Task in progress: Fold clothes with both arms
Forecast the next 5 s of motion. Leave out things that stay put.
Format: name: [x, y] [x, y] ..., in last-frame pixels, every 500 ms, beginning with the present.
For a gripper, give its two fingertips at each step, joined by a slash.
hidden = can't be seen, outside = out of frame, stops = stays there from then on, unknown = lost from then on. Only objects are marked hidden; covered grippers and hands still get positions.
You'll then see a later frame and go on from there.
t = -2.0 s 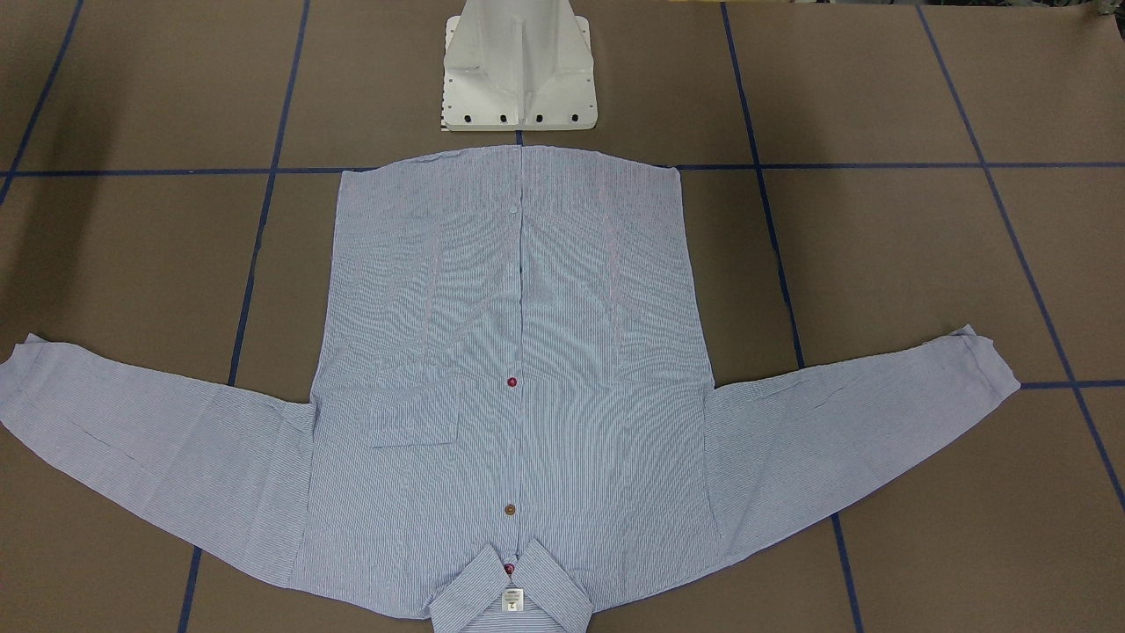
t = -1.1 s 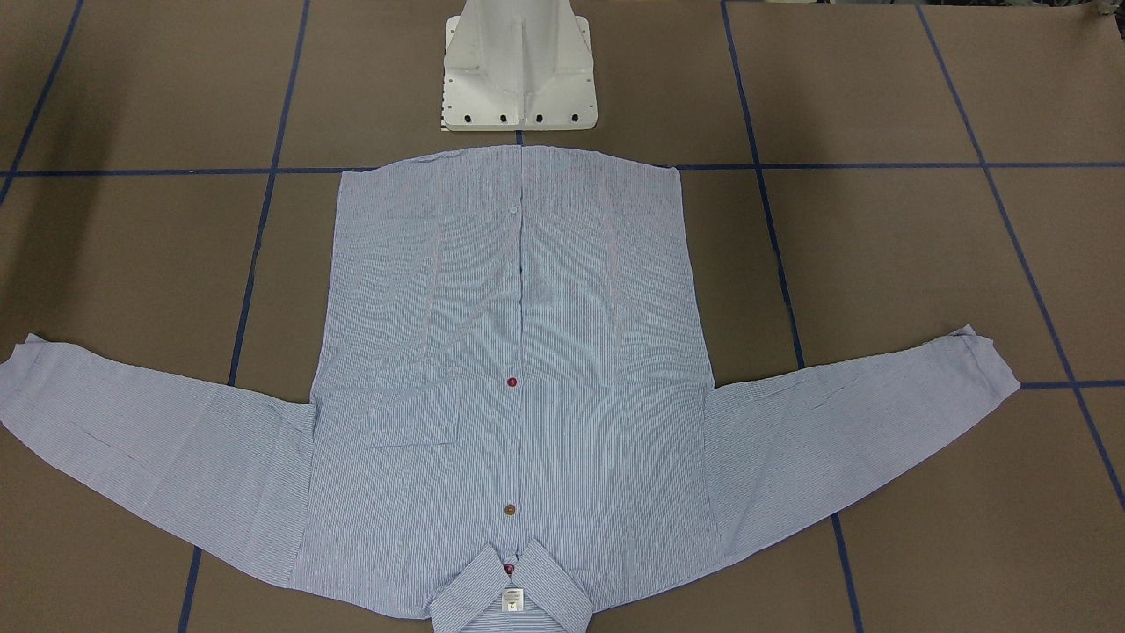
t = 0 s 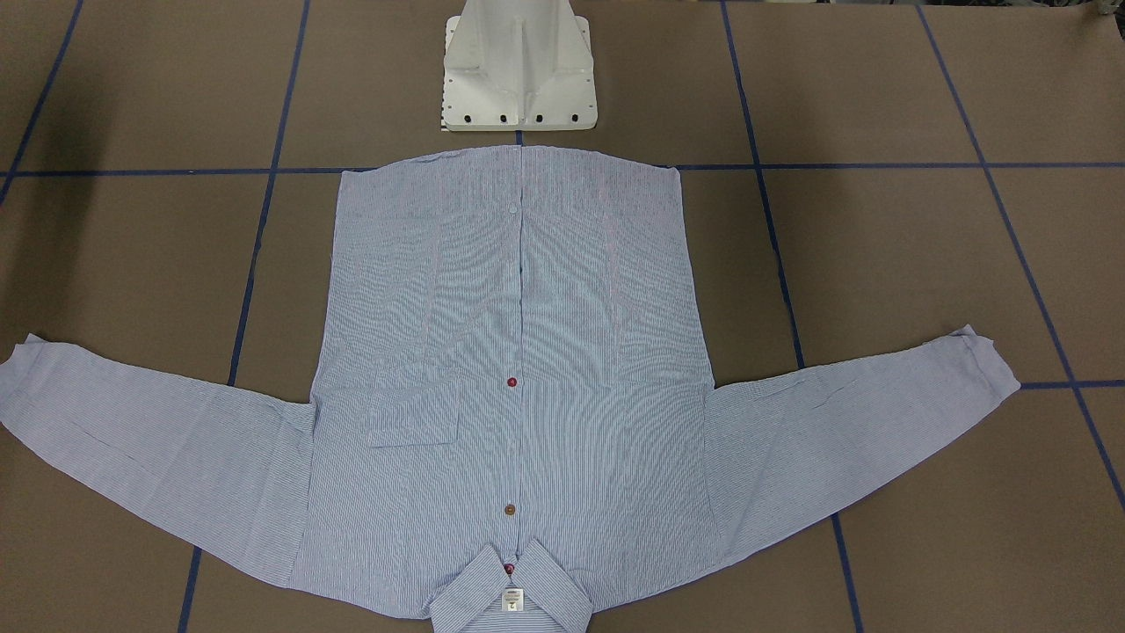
light blue striped shirt: [510, 401] [510, 401] [510, 401] [510, 401] [510, 401] [510, 401] [517, 401] [525, 401] [537, 399] [553, 393] [562, 390]
robot's right gripper: outside outside [50, 317]/outside [48, 326]/outside [53, 347]/[6, 353] [46, 350]/[16, 354] [37, 348]/[35, 348] [59, 347]/[57, 347] [275, 380]/[273, 380] [481, 405]/[479, 405] [570, 412]/[568, 412]

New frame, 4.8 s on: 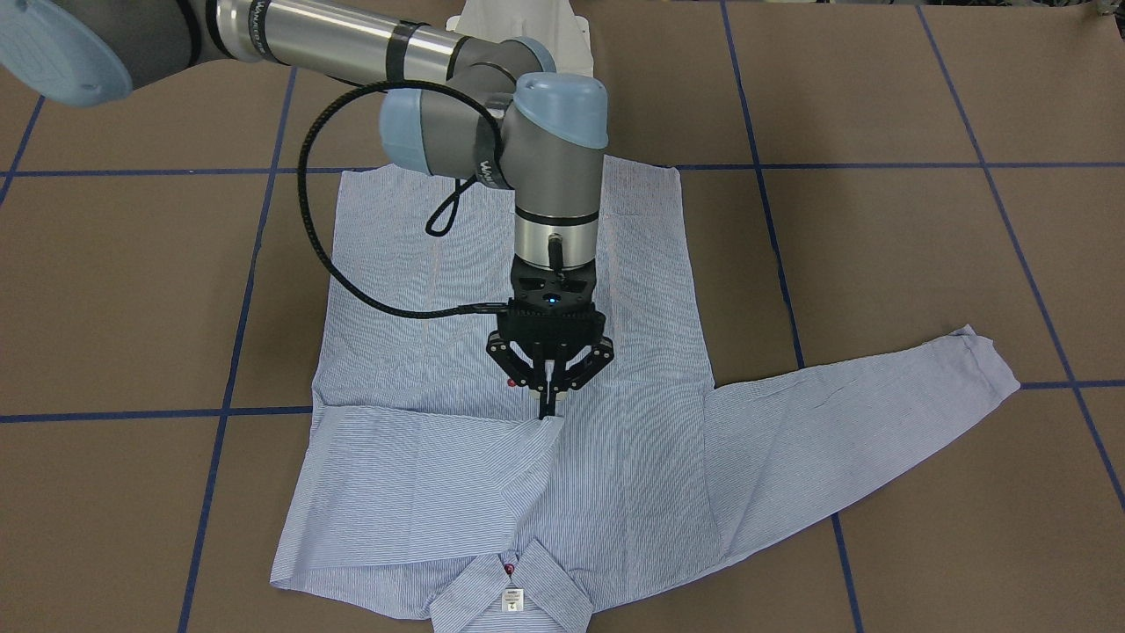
robot's right gripper: [545, 416]/[543, 415] [590, 402]/[589, 402] [655, 397]/[610, 394] [646, 413]/[572, 408] [596, 439]/[530, 431] [578, 438]/[525, 425] [589, 442]/[555, 434] [607, 445]/[580, 439] [664, 422]/[635, 418] [704, 402]/[665, 398] [701, 373]/[621, 363]

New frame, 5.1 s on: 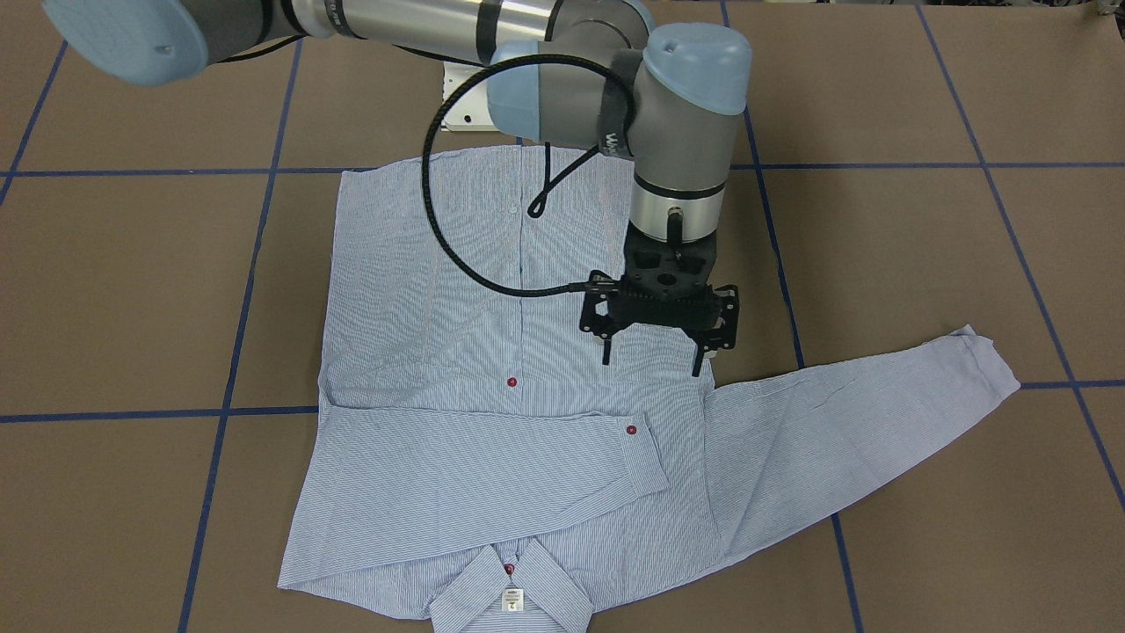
robot's left gripper: outside outside [1118, 300]/[1053, 291] [1026, 338]/[982, 336] [995, 347]/[962, 347] [1000, 343]/[967, 344] [999, 343]/[967, 344] [992, 347]/[970, 348] [980, 349]/[975, 349] [954, 344]/[954, 344] [891, 370]/[890, 370]
robot's right gripper: [688, 371]/[608, 361] [444, 320]/[350, 324] [112, 262]/outside outside outside stops

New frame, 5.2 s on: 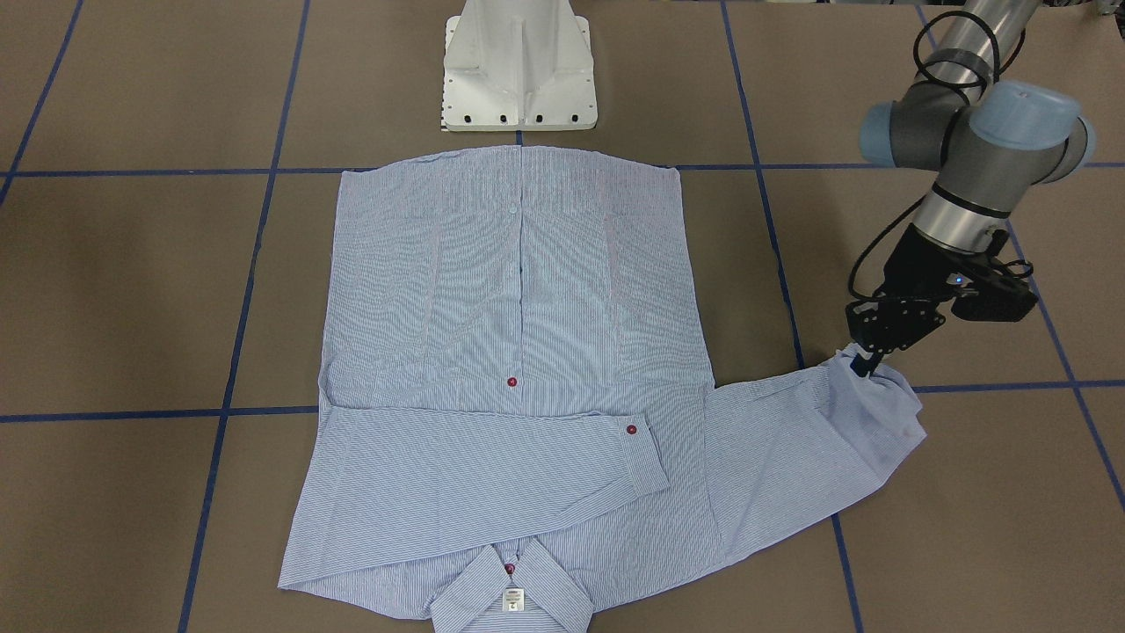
light blue striped shirt: [554, 392] [538, 389] [521, 386] stops
robot's left gripper: [857, 374]/[856, 374] [695, 352]/[694, 352] [554, 373]/[553, 373] [499, 390]/[498, 390] [466, 379]/[465, 379] [439, 364]/[425, 366] [450, 345]/[381, 348] [551, 317]/[482, 309] [682, 242]/[617, 228] [715, 198]/[657, 191] [700, 176]/[653, 175]
robot's right gripper: outside outside outside outside outside outside outside [137, 242]/[52, 255] [339, 205]/[272, 211] [379, 162]/[318, 163] [378, 156]/[317, 157]

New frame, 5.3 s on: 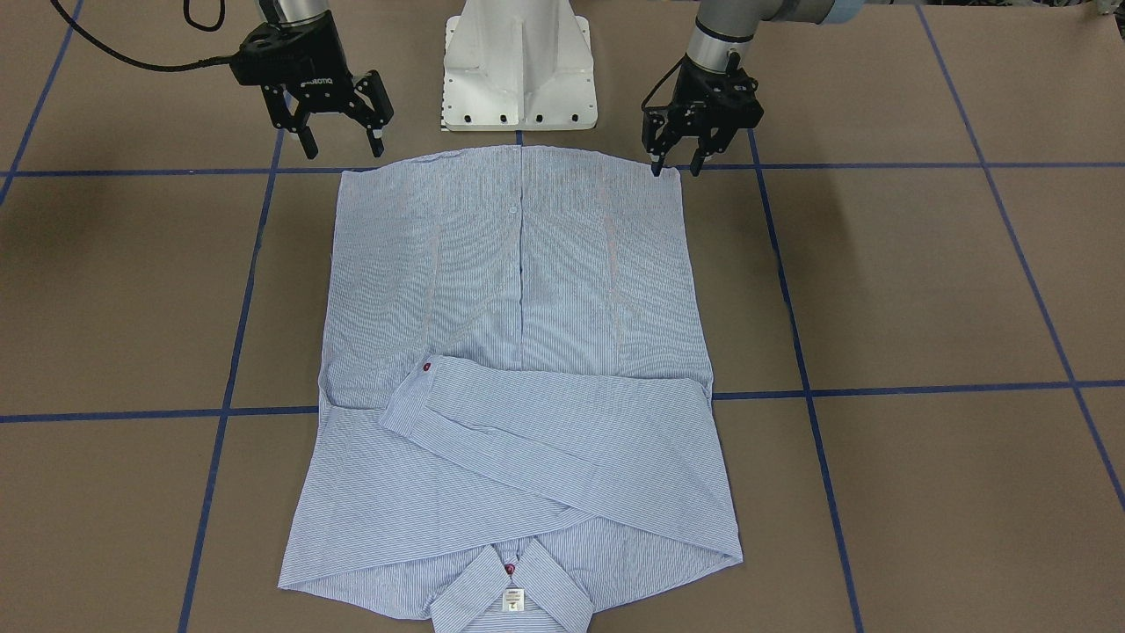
robot's right gripper: [378, 156]/[317, 157] [377, 156]/[317, 158] [378, 156]/[317, 157] [378, 156]/[318, 157] [379, 155]/[319, 156] [379, 155]/[319, 156] [379, 154]/[319, 156] [378, 155]/[318, 156] [359, 153]/[301, 156] [352, 157]/[300, 159] [346, 168]/[322, 168]

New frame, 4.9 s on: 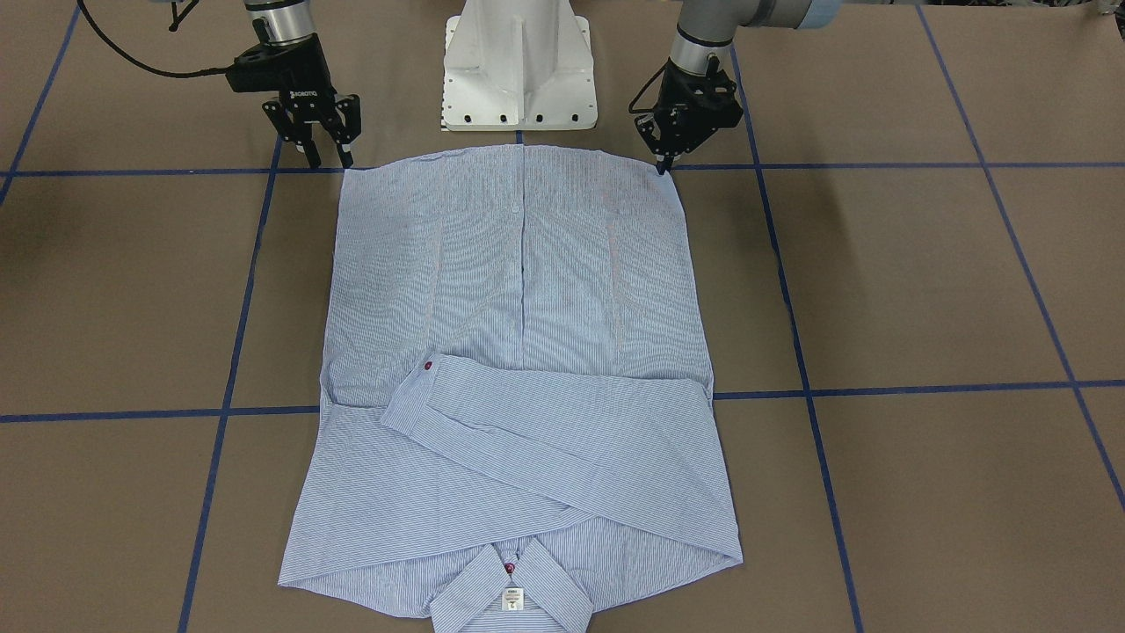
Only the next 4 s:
light blue striped shirt: [515, 385] [515, 385] [515, 385] [515, 385] [515, 385] [515, 385] [512, 310] [511, 276] [512, 314]
robot's left gripper: [661, 174]/[660, 174] [656, 173]/[655, 173] [655, 173]/[654, 173] [656, 173]/[655, 173] [656, 174]/[655, 174] [652, 170]/[651, 170] [637, 86]/[636, 86] [663, 22]/[663, 21] [658, 183]/[658, 183]
robot's right gripper: [349, 167]/[318, 167] [348, 168]/[329, 167] [362, 175]/[344, 175] [357, 179]/[338, 178] [356, 178]/[348, 178] [358, 172]/[357, 172] [352, 95]/[351, 95] [312, 35]/[312, 35] [325, 135]/[324, 135]

